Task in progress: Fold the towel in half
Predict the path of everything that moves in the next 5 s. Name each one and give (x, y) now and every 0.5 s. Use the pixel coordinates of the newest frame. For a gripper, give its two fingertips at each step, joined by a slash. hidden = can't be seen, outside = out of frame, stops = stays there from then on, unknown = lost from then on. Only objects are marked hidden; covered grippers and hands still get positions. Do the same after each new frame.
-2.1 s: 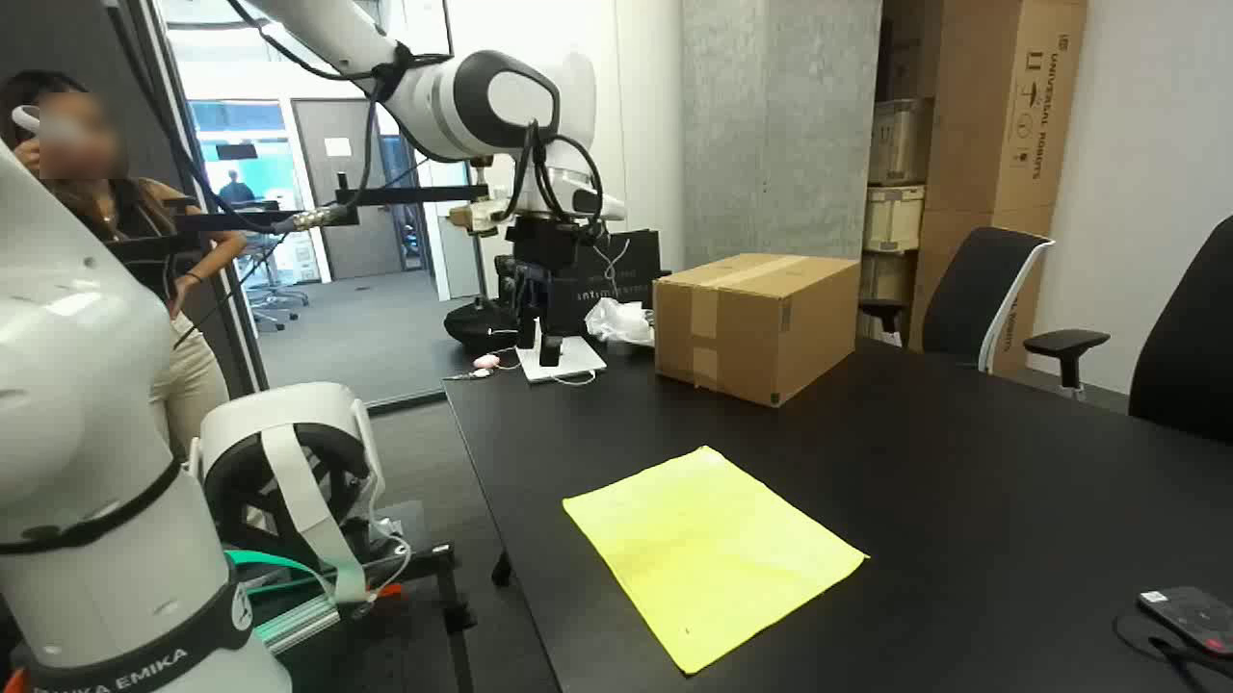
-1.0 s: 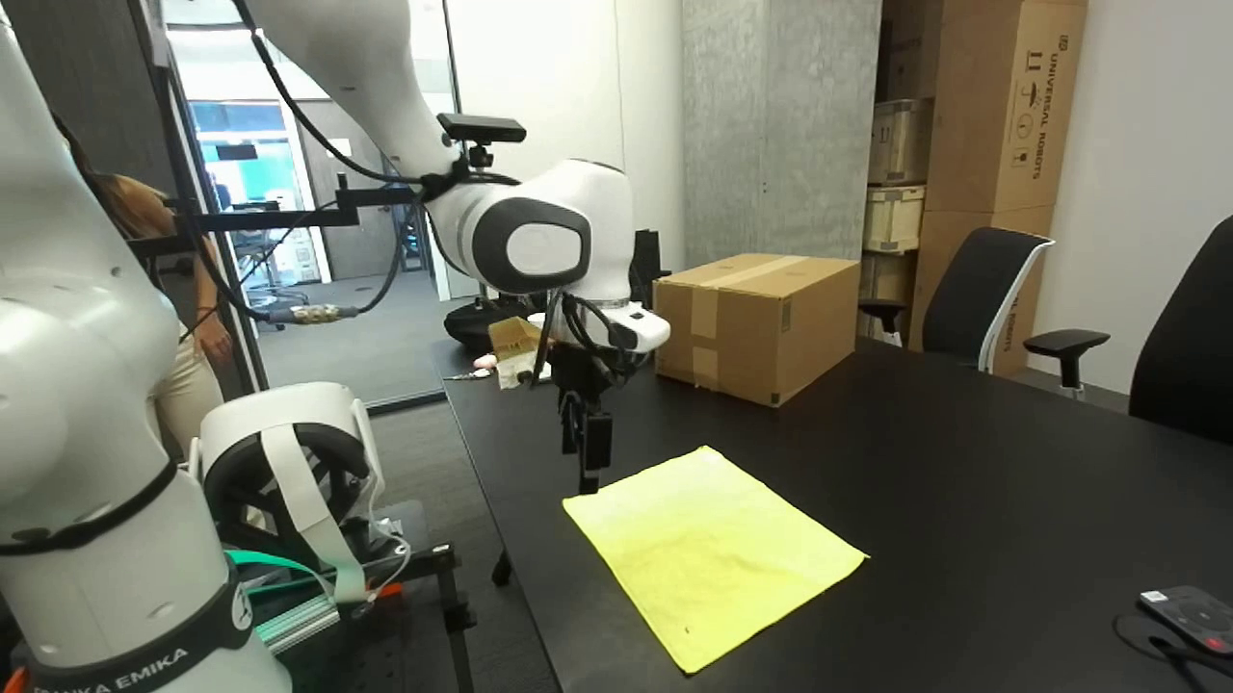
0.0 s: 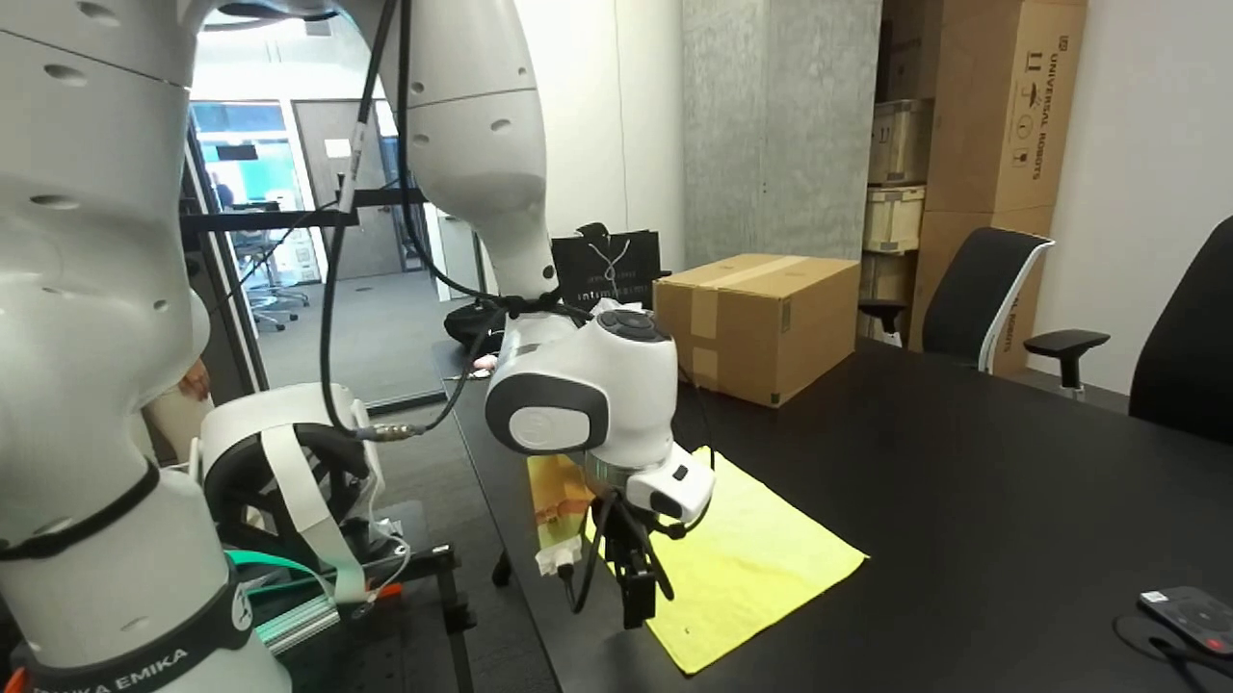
gripper: (633, 623)/(613, 562) (660, 658)/(638, 592) (677, 682)/(656, 612) (699, 686)/(682, 615) (703, 683)/(687, 612) (703, 670)/(684, 604) (703, 666)/(684, 602) (701, 668)/(684, 603) (695, 673)/(681, 607) (676, 687)/(667, 618) outside/(654, 626)

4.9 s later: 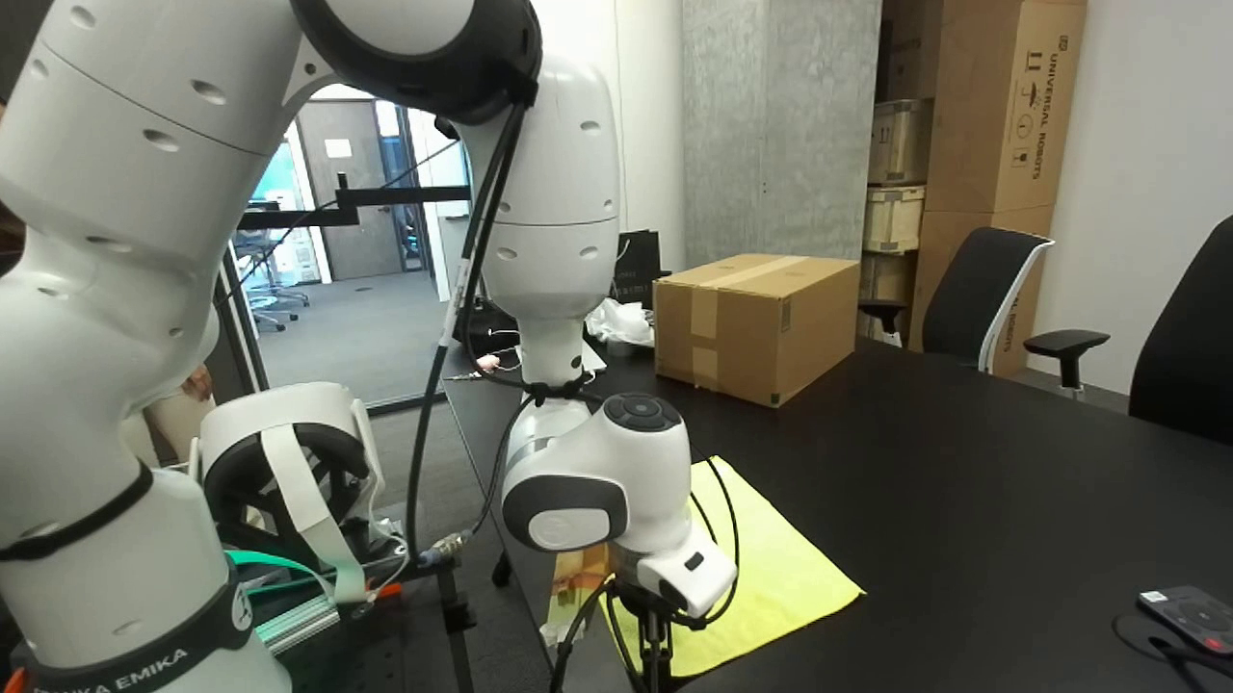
yellow towel: (697, 568) (699, 567) (701, 566) (701, 566) (702, 567) (705, 570) (709, 566) (722, 561) (735, 546) stops
gripper: outside/(654, 626) (662, 679)/(657, 619) (653, 667)/(649, 612) (644, 661)/(642, 631) (643, 653)/(643, 638) (638, 645)/(638, 642) (651, 626)/(651, 624) (696, 596)/(696, 593) (751, 514)/(751, 513) (783, 516)/(783, 514) (825, 526)/(814, 509)

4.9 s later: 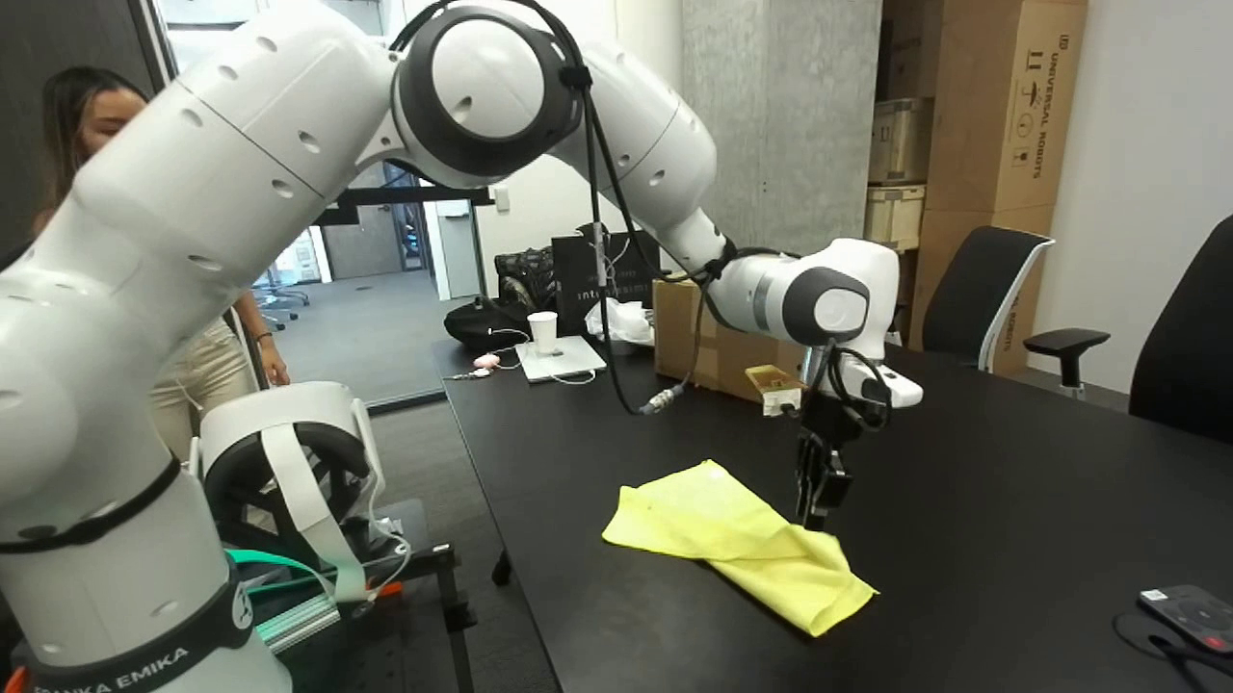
yellow towel: (742, 545) (742, 545) (742, 545) (742, 545) (742, 545) (742, 545) (742, 545) (736, 544) (719, 543) stops
gripper: (814, 533)/(807, 522) (823, 490)/(803, 464) (730, 484)/(705, 458) (677, 526)/(639, 501) (647, 523)/(602, 509) (655, 531)/(604, 528) (664, 537)/(610, 539) (661, 534)/(606, 538) (636, 530)/(581, 532) stops

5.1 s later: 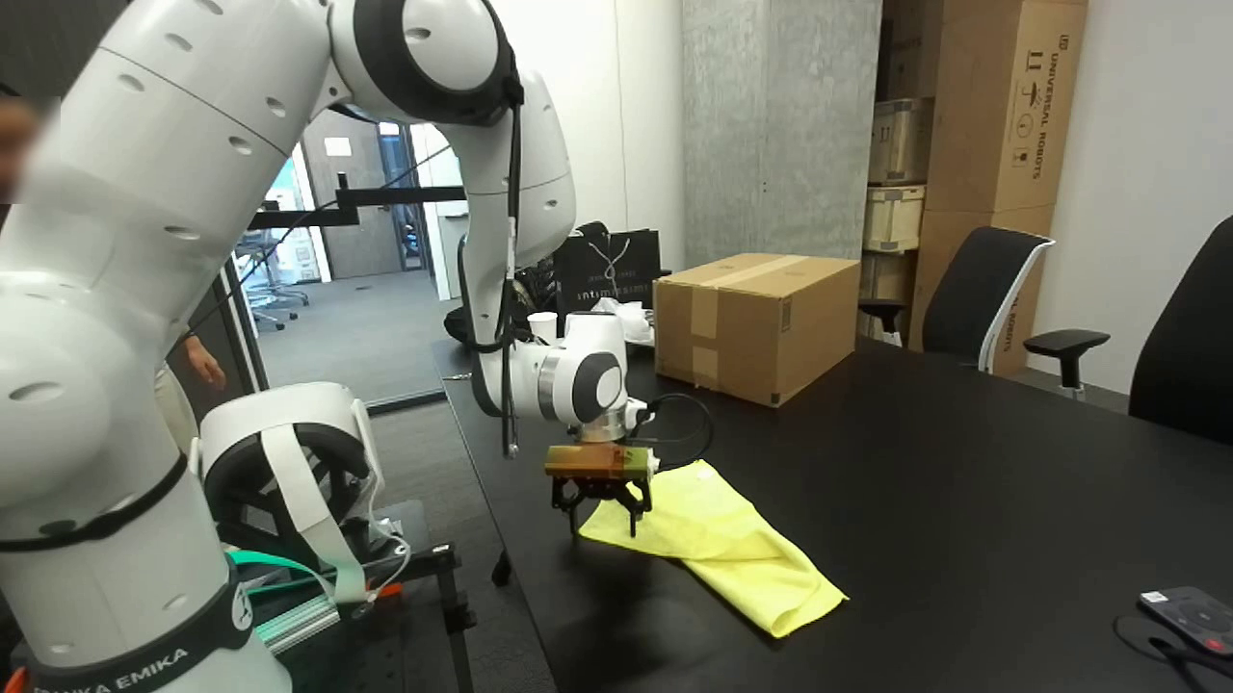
gripper: (631, 532)/(577, 531) (630, 534)/(575, 533) (621, 535)/(586, 534) (608, 535)/(601, 534) (609, 524)/(602, 524) (624, 496)/(617, 496) (656, 456)/(649, 457) (672, 441)/(666, 443) (681, 442)/(674, 444) (698, 409)/(679, 420) (736, 390)/(692, 412)

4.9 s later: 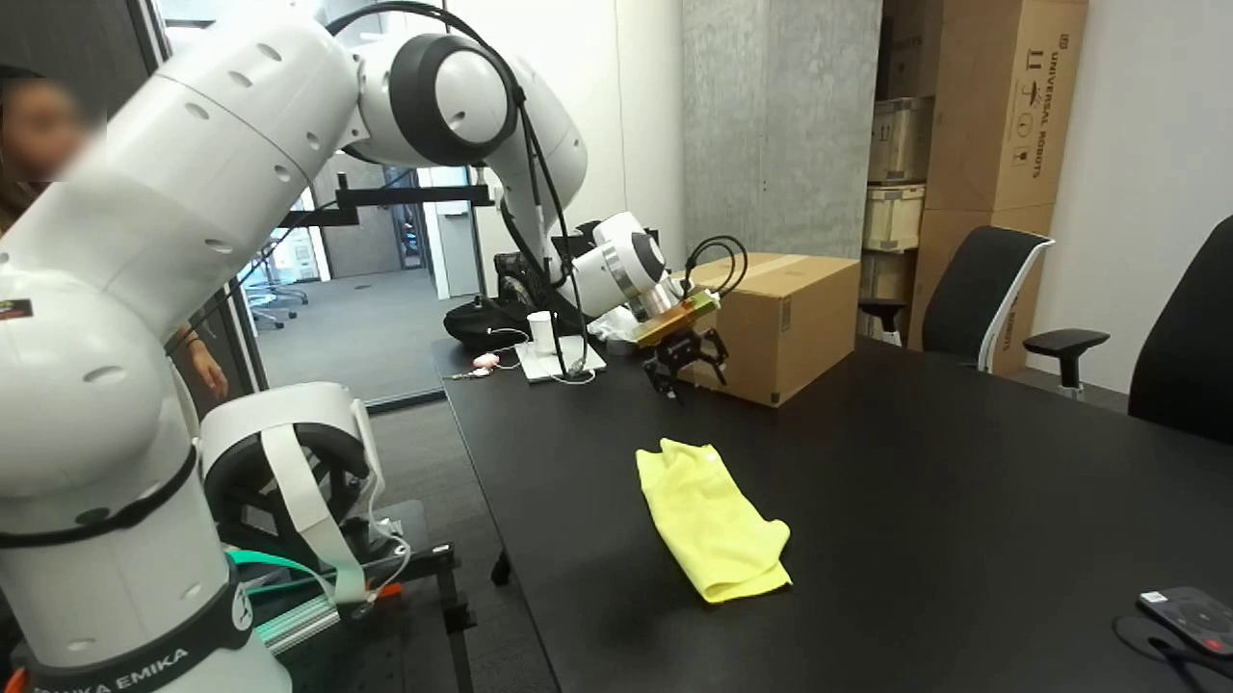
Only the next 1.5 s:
gripper: (724, 385)/(687, 405) (750, 404)/(695, 418) (692, 372)/(638, 375) (575, 329)/(548, 323)

